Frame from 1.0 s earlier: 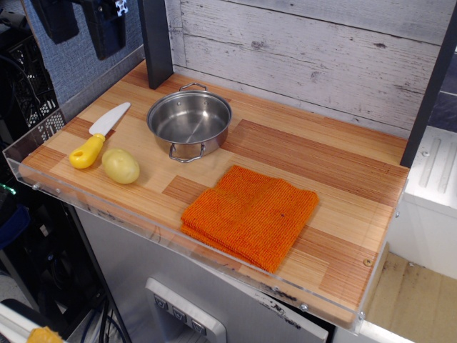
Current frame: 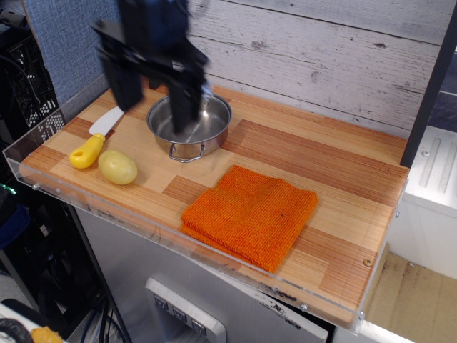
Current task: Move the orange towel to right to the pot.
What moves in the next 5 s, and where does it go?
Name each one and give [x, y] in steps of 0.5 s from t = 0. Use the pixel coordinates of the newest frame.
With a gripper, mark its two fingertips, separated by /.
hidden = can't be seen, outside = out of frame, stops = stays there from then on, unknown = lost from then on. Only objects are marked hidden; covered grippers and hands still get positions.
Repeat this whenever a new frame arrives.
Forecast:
orange towel: [250, 217] [250, 217] [250, 217] [249, 217] [248, 217] [250, 214] [259, 195] [281, 154] [292, 139] [288, 150] [288, 150]
black robot gripper: [128, 109]/[181, 132] [178, 148]/[225, 173] [216, 180]/[264, 202] [217, 206]/[263, 230] [219, 224]/[263, 251] [221, 220]/[264, 246] [231, 200]/[272, 224] [255, 160]/[294, 179] [267, 144]/[306, 160] [264, 130]/[306, 144] [266, 57]/[311, 65]

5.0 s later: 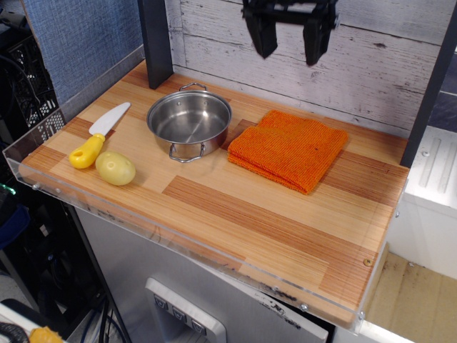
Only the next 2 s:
black robot gripper: [266, 57]/[311, 65] [232, 24]/[282, 35] [183, 2]/[233, 19] [171, 9]/[219, 26] [168, 9]/[215, 27]

